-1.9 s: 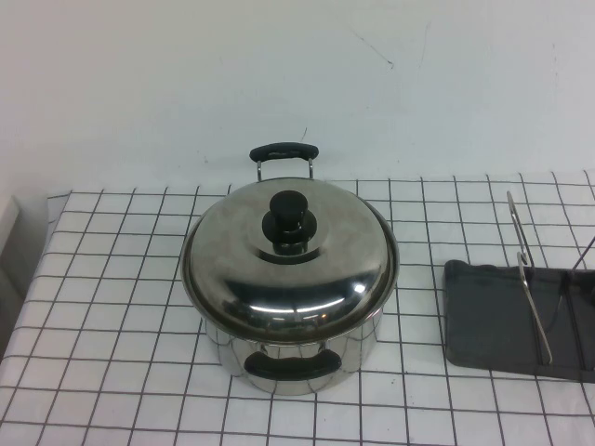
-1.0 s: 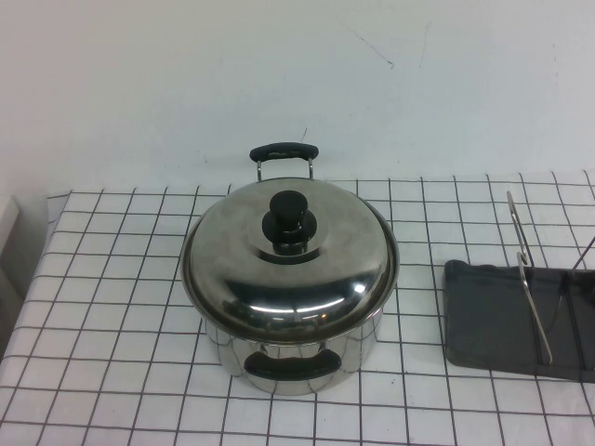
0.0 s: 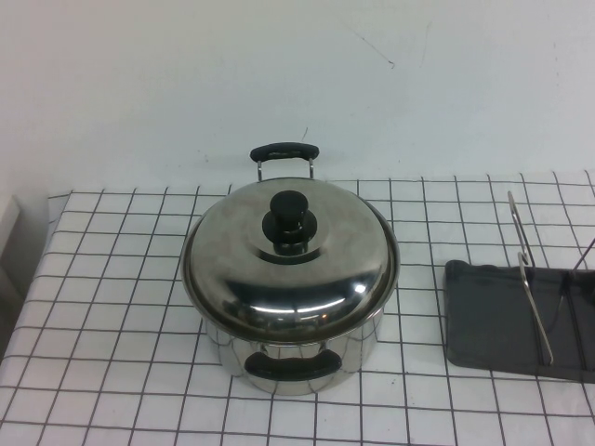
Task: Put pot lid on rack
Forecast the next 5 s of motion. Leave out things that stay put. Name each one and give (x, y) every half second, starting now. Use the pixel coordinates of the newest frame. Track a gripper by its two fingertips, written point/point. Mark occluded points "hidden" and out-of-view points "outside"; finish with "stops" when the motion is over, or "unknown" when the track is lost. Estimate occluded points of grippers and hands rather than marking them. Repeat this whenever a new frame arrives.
steel pot lid with black knob: (289, 255) (289, 255) (289, 255) (291, 255) (313, 227) (379, 205) (458, 213) (509, 229) (522, 232) (547, 208) (573, 184)
robot's left gripper: outside (74, 201)/(127, 212) (233, 182)/(292, 201) (280, 189)/(329, 206) (304, 159)/(330, 169) (344, 111)/(358, 103) (424, 130)/(444, 130) (493, 115)/(519, 122) (513, 143)/(540, 155) (497, 151)/(542, 172) (440, 185)/(441, 186)

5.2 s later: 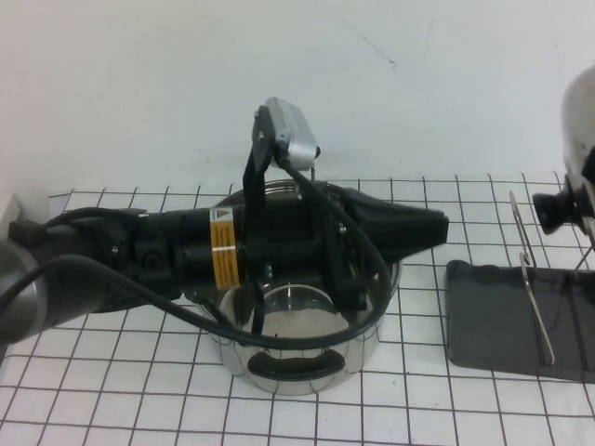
steel pot lid with black knob: (583, 175) (560, 200) (554, 219) (554, 228) (559, 234) (567, 246) (569, 253) stops
robot's left gripper: (445, 231)/(446, 231) (443, 274)/(443, 274) (440, 276)/(440, 276) (437, 287)/(438, 287) (402, 260)/(402, 260) (374, 249)/(374, 249) (237, 194)/(237, 194) (41, 292)/(41, 292) (41, 390)/(42, 390) (78, 441)/(78, 441) (82, 444)/(82, 444)
robot's right gripper: outside (537, 170)/(539, 169) (527, 178)/(529, 178) (519, 178)/(530, 177) (518, 184)/(541, 180) (561, 189)/outside outside outside outside outside outside

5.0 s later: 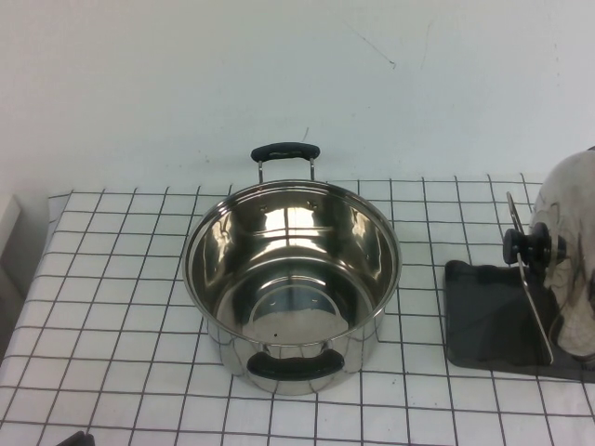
robot's left gripper: (82, 444)/(82, 444) (82, 444)/(82, 444) (82, 444)/(82, 444) (82, 444)/(82, 444) (82, 442)/(82, 442) outside outside outside outside outside outside

